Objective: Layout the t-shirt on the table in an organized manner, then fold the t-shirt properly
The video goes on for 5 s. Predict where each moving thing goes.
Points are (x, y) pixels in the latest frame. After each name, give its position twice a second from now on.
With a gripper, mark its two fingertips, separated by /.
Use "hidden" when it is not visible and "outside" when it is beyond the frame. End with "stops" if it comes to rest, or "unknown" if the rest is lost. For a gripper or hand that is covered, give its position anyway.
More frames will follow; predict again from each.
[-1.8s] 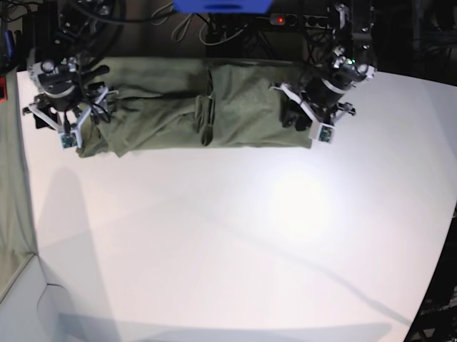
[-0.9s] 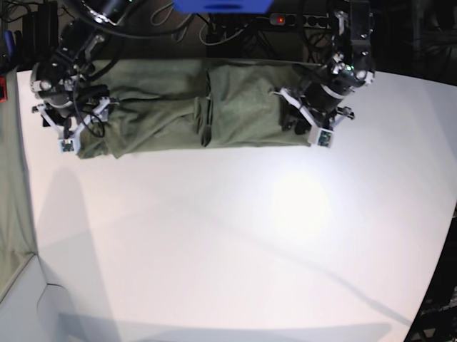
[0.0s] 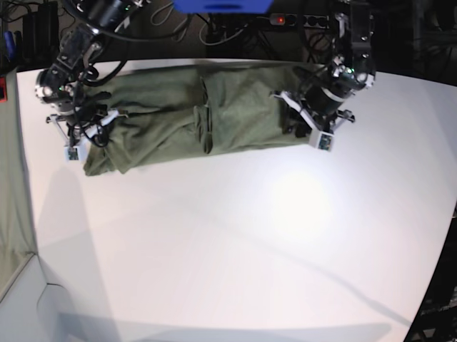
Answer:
olive green t-shirt: (196, 113) (183, 108) (184, 114) (218, 115) (243, 116) (251, 116) (254, 116) (257, 116) (263, 120) (256, 118) (253, 116)
robot's left gripper: (294, 134)/(283, 131) (312, 164)/(300, 161) (327, 135)/(317, 134) (326, 132)/(315, 131) (316, 130)/(306, 130) (314, 127)/(304, 127) (338, 132)/(327, 132) (327, 101)/(316, 101) (309, 113)/(299, 113) stops
robot's right gripper: (108, 130)/(105, 130) (79, 129)/(76, 129) (93, 149)/(89, 150) (184, 140)/(180, 142) (249, 135)/(246, 138) (282, 118)/(280, 121) (285, 126)/(282, 129) (286, 134)/(283, 137) (313, 125)/(311, 128) (295, 125)/(293, 128) (279, 120)/(277, 124)

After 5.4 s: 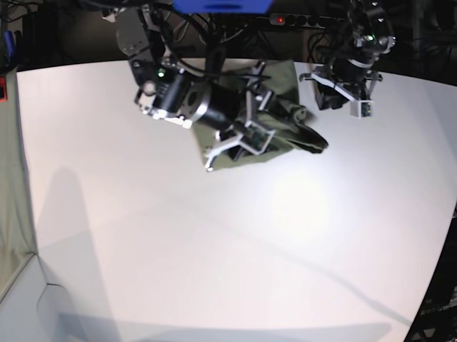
olive green t-shirt: (251, 115) (251, 115) (253, 114) (258, 111) (258, 111) (258, 111) (249, 114) (235, 122) (214, 132) (190, 134) (174, 133)
robot's left gripper: (330, 106)/(320, 107) (331, 107)/(320, 107) (333, 108)/(322, 108) (372, 96)/(362, 97) (374, 90)/(354, 89) (329, 101)/(295, 95) (301, 113)/(272, 112) (281, 126)/(270, 125) (241, 159)/(238, 156) (180, 170)/(180, 164) (167, 163)/(169, 158)
robot's right gripper: (285, 131)/(271, 153) (217, 153)/(200, 167) (252, 85)/(239, 104) (223, 122)/(206, 139) (204, 128)/(173, 151) (196, 125)/(166, 148) (188, 122)/(159, 146) (148, 145)/(115, 162) (92, 149)/(58, 156) (65, 140)/(32, 141) (59, 132)/(27, 132)

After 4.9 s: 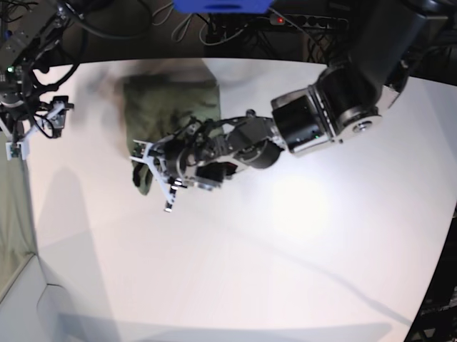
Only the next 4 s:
robot's left gripper: (168, 162)/(170, 156) (160, 170)/(164, 159) (134, 229)/(142, 186) (260, 277)/(241, 240) (380, 191)/(380, 191) (401, 152)/(401, 152) (418, 164)/(418, 164) (405, 123)/(405, 123) (371, 68)/(370, 68)
robot's right gripper: (58, 135)/(26, 135) (65, 130)/(32, 130) (65, 128)/(33, 128) (107, 133)/(73, 137) (199, 111)/(166, 128) (209, 103)/(179, 117) (184, 129)/(149, 145) (77, 75)/(44, 77) (67, 8)/(45, 4)

